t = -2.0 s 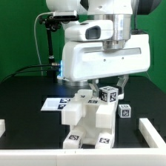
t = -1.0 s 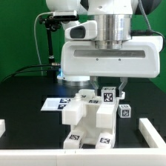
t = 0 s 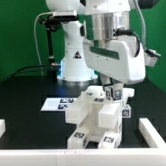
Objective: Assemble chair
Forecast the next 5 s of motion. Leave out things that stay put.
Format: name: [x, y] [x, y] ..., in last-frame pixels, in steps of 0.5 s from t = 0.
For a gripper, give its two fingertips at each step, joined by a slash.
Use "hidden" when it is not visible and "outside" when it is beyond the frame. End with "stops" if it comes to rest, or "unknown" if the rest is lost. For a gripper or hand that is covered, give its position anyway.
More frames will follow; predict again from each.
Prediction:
white chair assembly: [96, 117] [100, 117] [100, 117] [100, 117] [101, 117] stops
white tagged cube nut: [113, 94] [116, 97] [116, 97] [117, 97] [118, 96] [117, 96] [117, 96] [117, 96] [116, 97] [113, 96] [113, 96]
gripper: [109, 93]/[115, 96] [109, 92]/[119, 98] [116, 97]/[143, 100] [115, 95]/[143, 95] [113, 87]/[144, 86] [107, 93]/[136, 90] [104, 96]/[132, 93] [108, 99]/[127, 97] [112, 98]/[125, 98] [113, 97]/[124, 99] [108, 95]/[130, 100]

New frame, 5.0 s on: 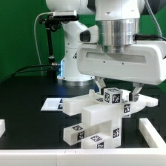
white tagged cube nut: [113, 96] [113, 96] [113, 96] [113, 96] [111, 96] [111, 97] [111, 97] [111, 97] [112, 97] [111, 97] [106, 97]
gripper: [108, 95]/[130, 100] [96, 89]/[126, 87] [98, 96]/[125, 91] [106, 94]/[119, 93] [106, 93]/[118, 94] [107, 93]/[117, 95] [97, 95]/[128, 94] [100, 98]/[128, 94] [105, 98]/[121, 96] [106, 97]/[120, 97] [99, 97]/[111, 98]

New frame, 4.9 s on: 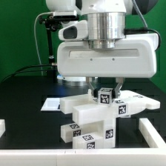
white chair assembly: [100, 117] [106, 117] [108, 117] [109, 117] [109, 117] [108, 117] [113, 117] [115, 116] stops
white tagged cube nut: [106, 97] [109, 98] [112, 98] [112, 98] [112, 98] [111, 98] [112, 98] stops
gripper: [99, 97]/[112, 98] [102, 97]/[111, 99] [106, 97]/[112, 99] [100, 96]/[125, 98] [98, 98]/[129, 97] [98, 100]/[123, 98] [105, 99]/[119, 99] [106, 99]/[119, 100] [103, 80]/[129, 79] [105, 73]/[134, 71] [111, 68]/[139, 66]

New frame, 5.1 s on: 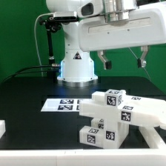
gripper: [112, 67]/[140, 65] [114, 66]/[142, 63] [122, 75]/[147, 73] [118, 82]/[142, 80] [119, 91]/[142, 88] [115, 100]/[137, 98] [117, 104]/[139, 104] [115, 110]/[137, 110] [121, 110]/[130, 110] [121, 110]/[130, 110] [121, 85]/[131, 84]

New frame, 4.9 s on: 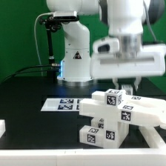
white tagged cube nut: [127, 91] [120, 67] [118, 66] [120, 68] [121, 75] [123, 81] [124, 86] [123, 87] stops
gripper: [122, 93]/[133, 93] [114, 66]/[125, 64] [112, 63]/[124, 62] [113, 65]/[125, 64] [115, 75]/[127, 74] [117, 82]/[129, 82] [117, 85]/[129, 85] [111, 86]/[134, 85] [109, 86]/[136, 85] [110, 84]/[138, 84] [110, 88]/[135, 88]

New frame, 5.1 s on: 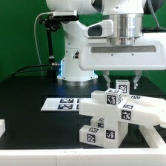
white chair assembly: [115, 116] [115, 116] [116, 116] [117, 117] [118, 117] [118, 117] [119, 117] stops
white tagged cube nut: [114, 97] [114, 97] [112, 97] [111, 97] [110, 97] [110, 96] [109, 96] [108, 95] stops
white tagged cube nut: [123, 87] [122, 87] [123, 88] [124, 88] [125, 88] [126, 88] [127, 88] [127, 88] stops
gripper: [113, 88]/[132, 88] [116, 88]/[128, 88] [119, 88]/[129, 89] [115, 87]/[135, 90] [113, 85]/[140, 84] [115, 87]/[138, 85] [121, 86]/[133, 86] [123, 85]/[133, 86] [117, 85]/[141, 85] [116, 87]/[144, 85] [119, 90]/[139, 88]

